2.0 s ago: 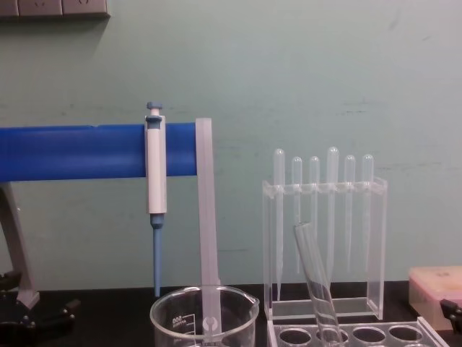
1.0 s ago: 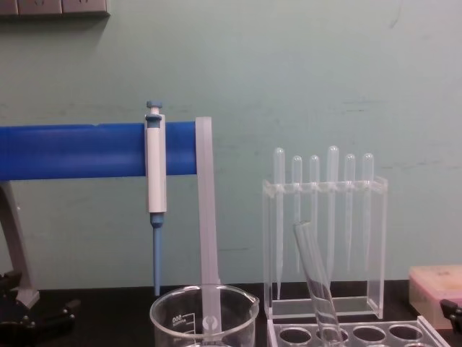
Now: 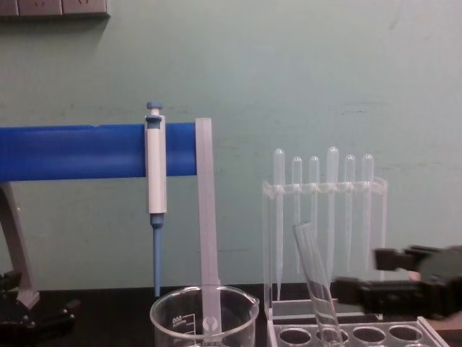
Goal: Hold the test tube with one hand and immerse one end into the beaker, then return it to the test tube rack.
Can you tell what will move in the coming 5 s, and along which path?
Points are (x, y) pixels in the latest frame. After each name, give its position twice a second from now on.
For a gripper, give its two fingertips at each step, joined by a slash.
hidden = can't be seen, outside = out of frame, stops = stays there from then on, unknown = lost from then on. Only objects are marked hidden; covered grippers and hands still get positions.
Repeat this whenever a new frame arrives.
glass test tube: (324, 314) (324, 314) (326, 305) (335, 255) (345, 205) (348, 189) stops
robot's right gripper: (346, 293)/(382, 260) (289, 282)/(327, 250) (291, 284)/(313, 265) (300, 262)/(310, 255) (322, 162)/(333, 158) (330, 139)/(341, 136) stops

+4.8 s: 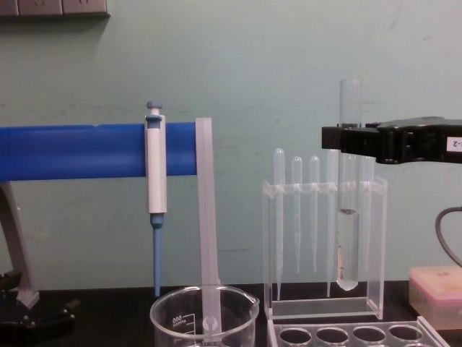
glass test tube: (349, 185) (348, 186) (268, 178) (218, 213) (198, 258) (198, 285) (200, 292) (200, 294) stops
robot's right gripper: (329, 139)/(340, 136) (329, 139)/(340, 136) (254, 127)/(266, 124) (182, 161)/(196, 157) (173, 222)/(186, 215) (176, 247)/(189, 238) (180, 260)/(193, 252) stops

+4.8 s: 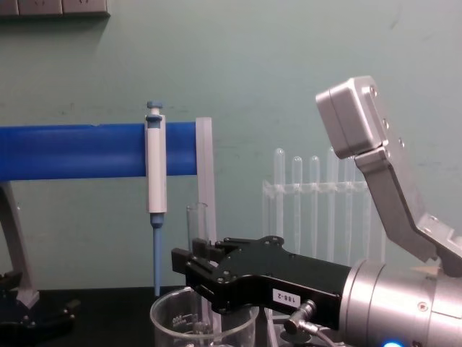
glass test tube: (201, 296) (201, 296) (201, 296) (201, 296) (201, 296) (201, 296) (200, 289) (200, 282) (210, 241) (254, 174) (351, 176)
robot's right gripper: (180, 259)/(193, 250) (180, 259)/(193, 251) (180, 259)/(193, 251) (180, 259)/(193, 251) (180, 259)/(193, 251) (180, 259)/(193, 251) (180, 259)/(193, 251) (180, 259)/(193, 251) (180, 197)/(193, 190) (238, 103)/(250, 100) (334, 133)/(345, 128)

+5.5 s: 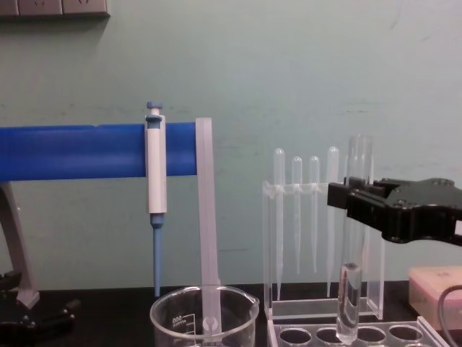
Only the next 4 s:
glass test tube: (354, 240) (344, 256) (341, 284) (339, 311) (343, 310) (348, 311) stops
robot's right gripper: (335, 194)/(347, 189) (326, 214)/(338, 208) (321, 246)/(333, 240) (318, 272)/(330, 263) (415, 252)/outside (427, 268)/outside (412, 281)/outside (431, 281)/outside (435, 293)/outside

